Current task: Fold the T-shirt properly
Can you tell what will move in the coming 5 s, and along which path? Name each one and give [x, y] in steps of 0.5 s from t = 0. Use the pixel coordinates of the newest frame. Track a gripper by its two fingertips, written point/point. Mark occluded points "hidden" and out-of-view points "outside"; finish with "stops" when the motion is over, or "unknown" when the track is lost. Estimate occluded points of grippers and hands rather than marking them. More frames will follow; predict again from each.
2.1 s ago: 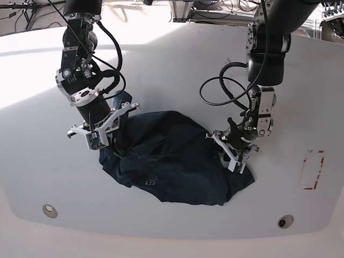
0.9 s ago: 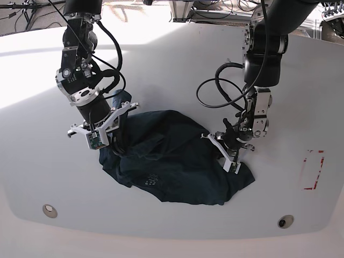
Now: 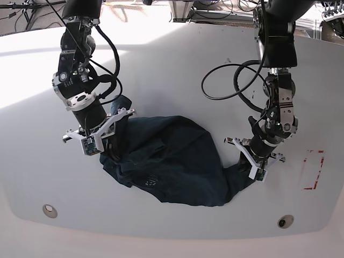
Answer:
dark teal T-shirt: [173, 160] [172, 161] [171, 161] [170, 160] [170, 160] [170, 160] [170, 160] [170, 160] [170, 160] [169, 158] [166, 155]
robot's left gripper: [241, 175]/[241, 175] [272, 184]/[271, 183] [269, 171]/[268, 170] [270, 176]/[269, 175] [274, 180]/[258, 177] [274, 174]/[255, 174] [259, 171]/[242, 174] [251, 170]/[236, 175] [240, 171]/[226, 177] [234, 170]/[234, 170] [243, 170]/[243, 170]
robot's right gripper: [118, 157]/[116, 158] [109, 181]/[108, 182] [105, 163]/[103, 163] [102, 160]/[101, 161] [103, 157]/[102, 157] [103, 157]/[102, 157] [104, 157]/[102, 157] [104, 157]/[103, 157] [106, 156]/[105, 157] [105, 156]/[104, 157] [93, 146]/[92, 146]

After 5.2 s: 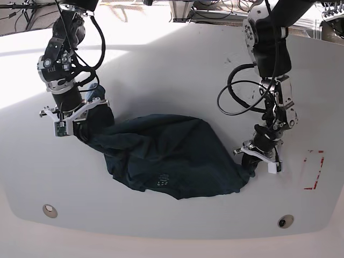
dark teal T-shirt: [166, 154] [166, 157] [175, 177] [177, 208] [176, 224] [178, 227] [180, 216] [175, 178] [186, 152] [196, 132] [207, 114]
robot's left gripper: [250, 172]/[249, 172] [263, 185]/[262, 185] [286, 236]/[285, 236] outside outside outside outside [319, 221]/[318, 222] [306, 166]/[305, 166] [305, 112]/[304, 112] [314, 84]/[314, 84]
robot's right gripper: [86, 140]/[85, 140] [68, 141]/[67, 141] [58, 169]/[56, 169] [39, 218]/[37, 218] [39, 255]/[38, 255] outside [53, 251]/[51, 251] [62, 186]/[61, 186] [73, 146]/[71, 146] [92, 105]/[91, 105] [101, 79]/[100, 79]

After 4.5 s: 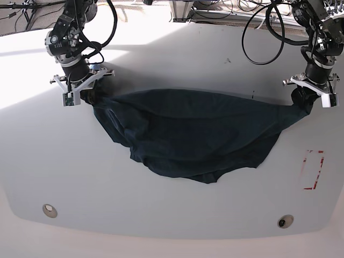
dark teal T-shirt: [196, 132] [207, 114] [210, 109] [210, 108] [210, 108] [210, 108] [211, 108] [211, 108] [211, 108] [212, 107] [219, 110]
robot's left gripper: [305, 112]/[304, 112] [314, 84]/[314, 84] [312, 73]/[310, 73] [314, 70]/[292, 67] [321, 119]/[301, 120] [309, 151]/[291, 153] [292, 151]/[275, 154] [280, 154]/[263, 155] [261, 151]/[249, 150] [256, 148]/[256, 148] [281, 157]/[280, 156]
robot's right gripper: [92, 105]/[91, 105] [101, 79]/[100, 79] [105, 71]/[104, 72] [105, 72]/[104, 72] [105, 76]/[104, 76] [108, 82]/[106, 82] [108, 83]/[107, 83] [109, 84]/[107, 84] [109, 87]/[108, 87] [110, 87]/[108, 88] [109, 92]/[108, 92]

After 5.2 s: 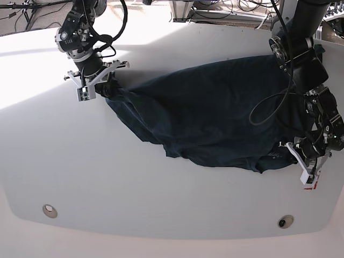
dark teal T-shirt: [223, 113] [231, 120] [236, 148] [207, 192] [212, 226] [226, 220] [212, 175] [188, 144] [189, 134] [190, 126] [190, 122]
robot's left gripper: [290, 165]/[289, 165] [315, 176]/[314, 176] [337, 207]/[336, 207] outside outside outside [333, 198]/[332, 198] [310, 138]/[309, 138] [307, 108]/[306, 108] [314, 92]/[314, 92] [313, 85]/[312, 85]
robot's right gripper: [109, 96]/[107, 96] [104, 112]/[103, 112] [95, 149]/[94, 149] [76, 209]/[75, 210] outside [71, 251]/[70, 252] [87, 173]/[86, 173] [109, 116]/[108, 117] [113, 91]/[112, 91] [116, 82]/[114, 82] [128, 77]/[110, 82]

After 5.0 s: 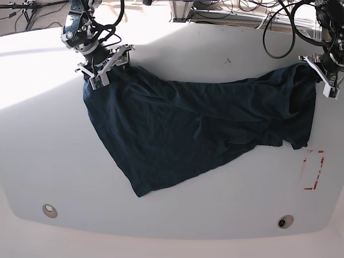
robot's right gripper: [128, 77]/[110, 82] [143, 84]/[124, 91] [183, 98]/[165, 109] [206, 107]/[189, 119] [212, 119]/[196, 131] [217, 128]/[201, 138] [207, 141]/[191, 148] [201, 141]/[184, 148] [208, 133]/[192, 139] [213, 130]/[197, 137] [209, 138]/[206, 139]

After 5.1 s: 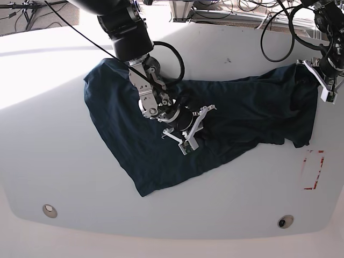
dark teal T-shirt: [191, 120] [191, 121] [191, 121] [190, 121] [189, 121] [189, 121] [189, 121] [189, 121] [189, 121] [193, 125] [198, 129]
robot's left gripper: [312, 89]/[312, 89] [314, 94]/[312, 93] [325, 113]/[307, 110] [328, 120]/[312, 123] [327, 133]/[314, 138] [322, 140]/[309, 144] [317, 138]/[305, 143] [320, 132]/[307, 136] [307, 136]/[296, 141] [292, 139]/[291, 139] [300, 142]/[299, 142]
robot's right gripper: [208, 138]/[207, 139] [209, 140]/[208, 140] [211, 138]/[211, 139] [207, 132]/[206, 132] [204, 131]/[203, 131] [202, 130]/[201, 131] [201, 130]/[201, 131] [201, 131]/[200, 131] [201, 131]/[200, 131] [201, 130]/[200, 130] [179, 140]/[178, 141]

